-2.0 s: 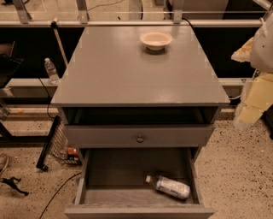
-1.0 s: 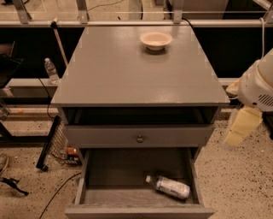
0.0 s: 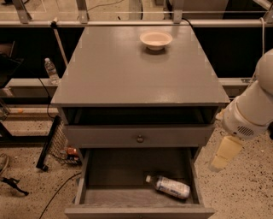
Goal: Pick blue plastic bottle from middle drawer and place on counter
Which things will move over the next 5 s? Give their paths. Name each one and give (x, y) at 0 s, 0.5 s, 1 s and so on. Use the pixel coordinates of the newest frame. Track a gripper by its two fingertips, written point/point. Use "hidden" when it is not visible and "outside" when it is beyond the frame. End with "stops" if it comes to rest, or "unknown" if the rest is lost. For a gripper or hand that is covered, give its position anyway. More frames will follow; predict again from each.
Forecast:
robot gripper with yellow fingers: (214, 169)/(216, 117) (205, 184)/(211, 134) (193, 193)/(204, 146) (184, 197)/(197, 152) (183, 198)/(196, 155) (180, 201)/(193, 161) (175, 203)/(188, 164) (171, 201)/(183, 165) (168, 198)/(180, 166) (167, 199)/(178, 167) (167, 200)/(177, 168)

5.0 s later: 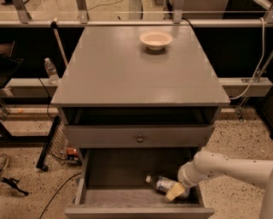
blue-labeled plastic bottle: (168, 187) (168, 186) (168, 184) (168, 184) (168, 182) (166, 180) (162, 180) (153, 175) (147, 170) (143, 165) (141, 155)
robot gripper with yellow fingers: (167, 200)/(177, 168) (166, 196)/(175, 172) (168, 191)/(173, 177) (168, 191)/(173, 176) (167, 189)/(172, 173) (165, 187)/(170, 171) (162, 188)/(165, 171) (154, 184)/(155, 165) (150, 180)/(149, 159) (148, 174)/(146, 153) (146, 165)/(144, 143)

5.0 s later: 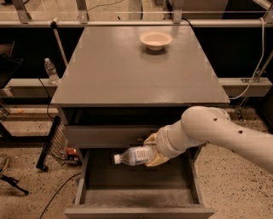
blue-labeled plastic bottle: (141, 155) (139, 145) (137, 138) (137, 134) (136, 123) (136, 110) (135, 101) (135, 92) (137, 86) (138, 82) (138, 81)
robot gripper with yellow fingers: (146, 165)/(144, 143) (147, 155)/(143, 132) (146, 148)/(141, 124) (146, 144)/(140, 120) (147, 132)/(139, 107) (148, 119)/(139, 94) (146, 108)/(136, 84) (145, 99)/(134, 76) (145, 93)/(133, 73) (145, 89)/(133, 71) (145, 89)/(133, 71)

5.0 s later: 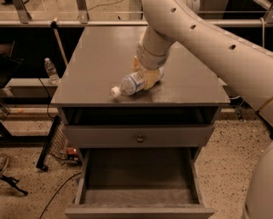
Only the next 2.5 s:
robot gripper with yellow fingers: (145, 89)/(133, 71) (148, 92)/(130, 67) (157, 99)/(124, 59) (159, 96)/(125, 57) (167, 89)/(135, 49) (175, 83)/(144, 42)

